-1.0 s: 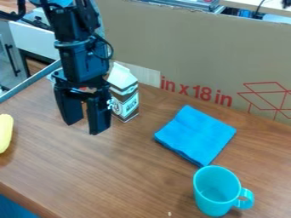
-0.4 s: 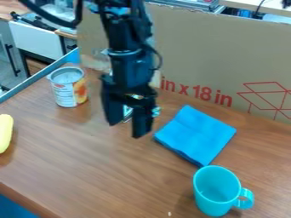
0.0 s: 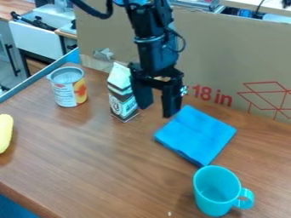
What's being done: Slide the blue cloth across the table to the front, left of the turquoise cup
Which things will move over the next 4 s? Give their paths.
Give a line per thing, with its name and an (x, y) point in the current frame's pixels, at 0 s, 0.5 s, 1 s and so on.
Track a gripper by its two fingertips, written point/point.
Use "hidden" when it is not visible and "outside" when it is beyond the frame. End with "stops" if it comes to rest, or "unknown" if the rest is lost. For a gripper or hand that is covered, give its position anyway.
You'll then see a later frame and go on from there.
blue folded cloth: (195, 135) (195, 135) (195, 135) (192, 138) (188, 140) (185, 143) (132, 164) (97, 189) (90, 194)
black robot gripper: (146, 106)/(170, 116) (165, 112)/(191, 124) (185, 117)/(211, 133) (177, 125)/(203, 140) (168, 133)/(195, 147) (160, 140)/(188, 154) (105, 159)/(133, 177) (73, 182)/(101, 199) (91, 125)/(119, 134)

